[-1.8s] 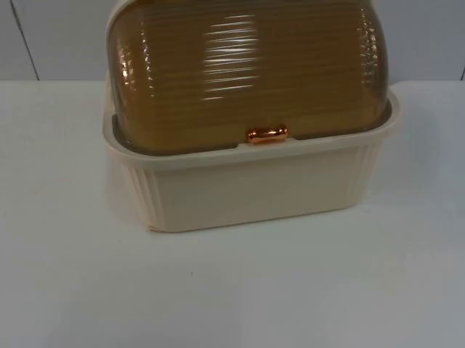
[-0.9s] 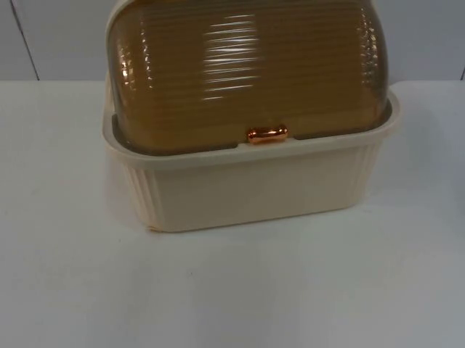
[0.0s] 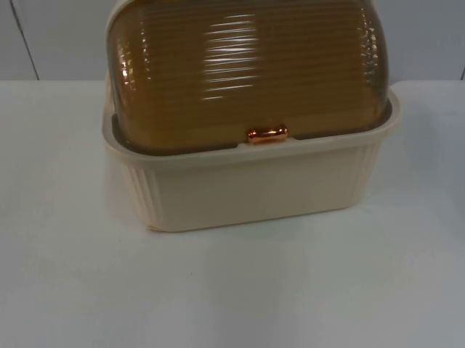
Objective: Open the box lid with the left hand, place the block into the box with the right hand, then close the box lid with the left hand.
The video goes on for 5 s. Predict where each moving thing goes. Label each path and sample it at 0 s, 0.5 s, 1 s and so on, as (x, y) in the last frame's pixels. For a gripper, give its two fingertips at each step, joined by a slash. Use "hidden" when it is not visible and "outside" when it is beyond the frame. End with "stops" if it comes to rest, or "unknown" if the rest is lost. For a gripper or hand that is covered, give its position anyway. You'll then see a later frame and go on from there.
robot's left gripper: outside outside outside/(252, 77) (279, 10)/(286, 108) (282, 77)/(287, 169) (289, 147)/(287, 196) (284, 126)/(284, 126) (284, 153)/(284, 153) (277, 145)/(277, 145) (276, 156)/(276, 157) (273, 154)/(273, 154)

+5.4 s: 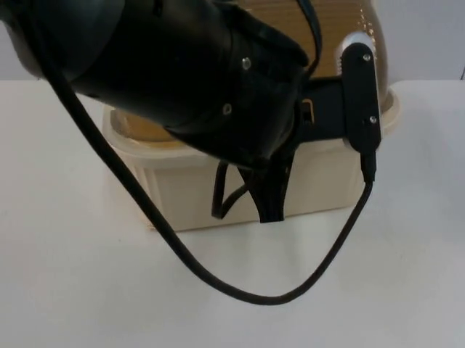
amber ribbed box lid: (248, 64) (248, 61) (248, 57) (248, 47) (248, 41) (248, 37) (248, 29) (248, 21) (247, 17) stops
cream plastic box: (250, 134) (250, 134) (250, 134) (250, 127) (251, 120) (251, 124) stops
robot's left gripper: (268, 142)/(268, 142) (267, 139)/(267, 139) (273, 128)/(273, 129) (265, 106)/(265, 106) (257, 96)/(257, 96) (255, 90)/(255, 90) (257, 62)/(257, 62) (257, 44)/(257, 44) outside outside (284, 57)/(284, 57)

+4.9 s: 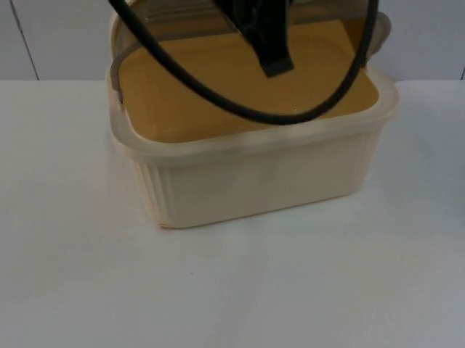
robot's left gripper: (279, 49)/(279, 49) (271, 41)/(271, 41) (254, 13)/(254, 13) outside outside outside outside outside outside outside outside

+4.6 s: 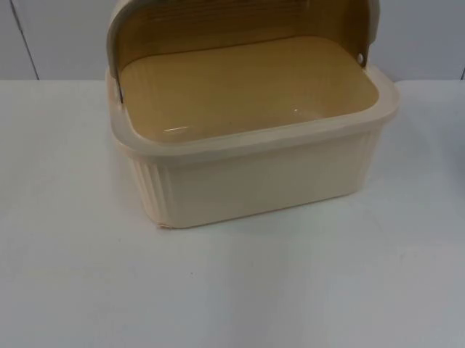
robot's right gripper: outside outside outside outside outside outside outside outside outside outside (329, 27)/(364, 22)

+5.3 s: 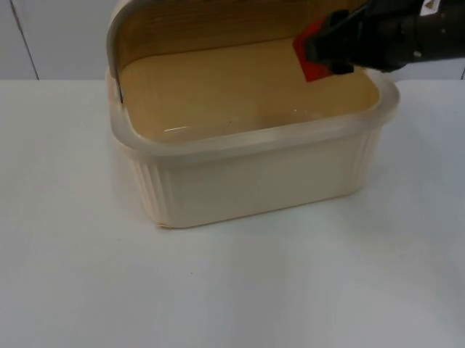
red block: (320, 50) (299, 59) (270, 120) (260, 141) stops
robot's right gripper: (313, 53)/(346, 47) (293, 62)/(323, 56) (277, 72)/(333, 61) (295, 65)/(356, 54) outside outside outside outside outside outside outside

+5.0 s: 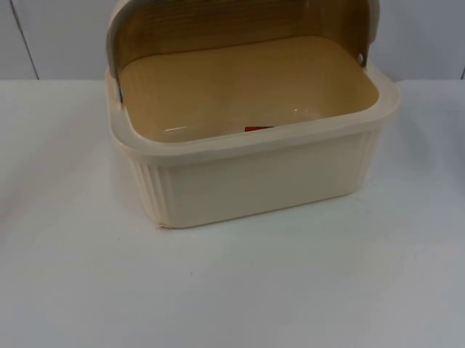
amber ribbed box lid: (243, 21) (243, 21) (243, 21) (243, 21) (244, 19) (246, 20) (247, 43) (248, 65) stops
robot's left gripper: outside outside outside outside outside (271, 36)/(271, 36) (275, 130)/(275, 130) (324, 58)/(324, 58) outside outside outside

